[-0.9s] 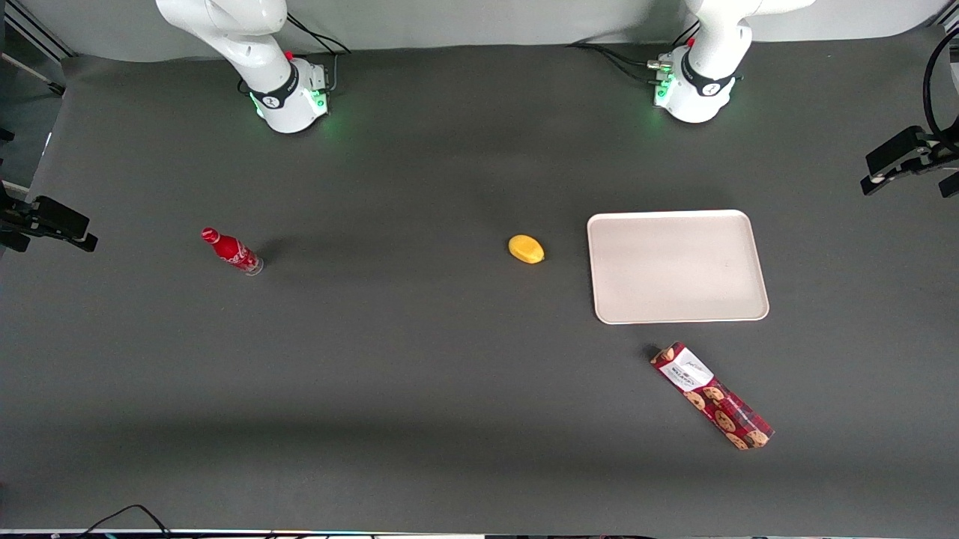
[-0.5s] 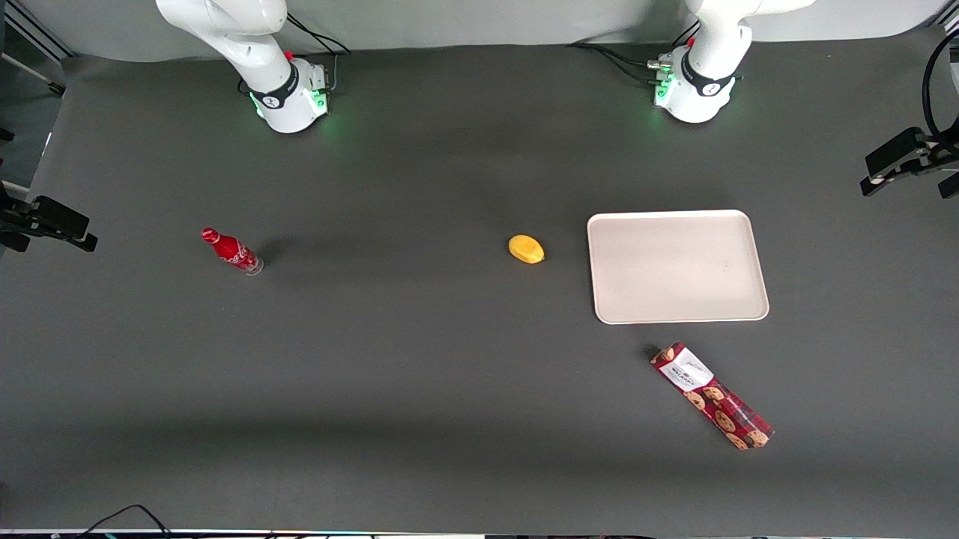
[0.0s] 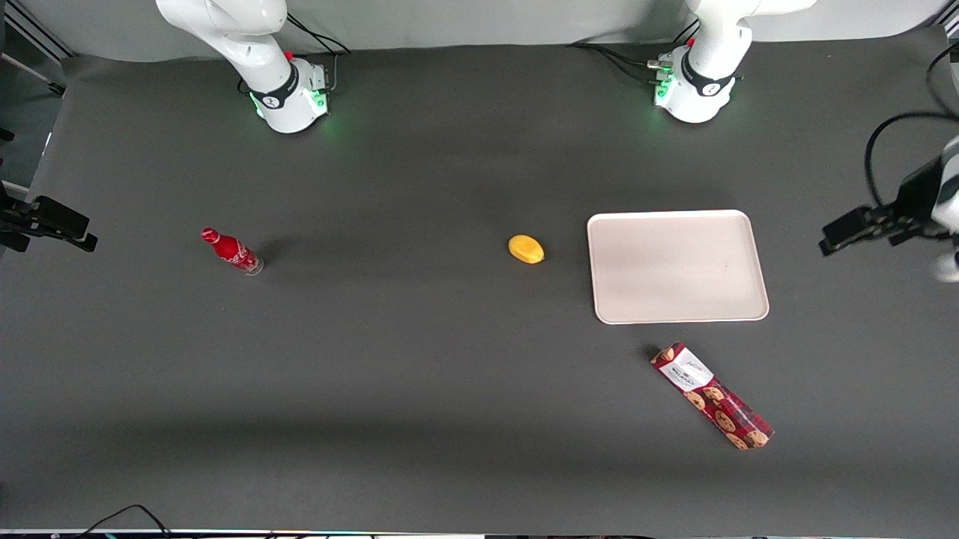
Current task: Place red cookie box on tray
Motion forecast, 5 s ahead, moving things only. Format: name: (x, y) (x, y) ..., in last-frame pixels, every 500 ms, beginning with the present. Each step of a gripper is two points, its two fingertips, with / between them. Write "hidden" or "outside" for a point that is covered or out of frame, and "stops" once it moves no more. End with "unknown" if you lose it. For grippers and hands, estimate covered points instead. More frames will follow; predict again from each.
red cookie box: (712, 395) (712, 395) (712, 395) (712, 395) (712, 395) (712, 395) (710, 397) (723, 395) (759, 363) (777, 327) (784, 294)
gripper: (824, 249)/(886, 240) (793, 342)/(836, 309) (758, 397)/(791, 362) (728, 415)/(756, 381) (706, 418)/(733, 386) (701, 416)/(724, 389) (708, 405)/(712, 400) (713, 406)/(716, 404) (756, 372)/(760, 371) (808, 324)/(813, 324) (812, 286)/(818, 286)

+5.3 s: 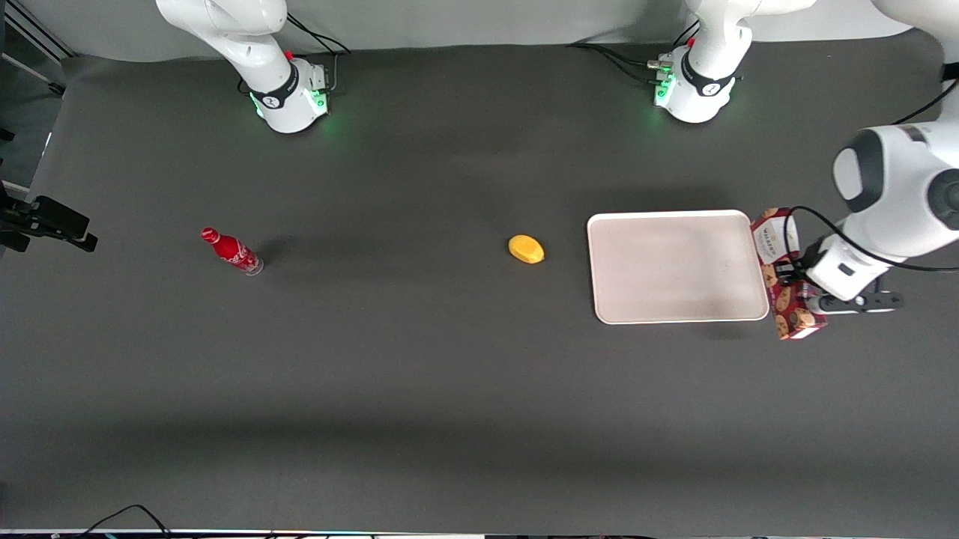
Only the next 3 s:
red cookie box: (788, 274) (769, 262) (753, 258) stops
gripper: (781, 282)/(786, 282) (763, 270)/(767, 270) (748, 265)/(751, 265) (737, 267)/(746, 266) (735, 275)/(775, 273) (781, 277)/(830, 275) (831, 233)/(895, 232)

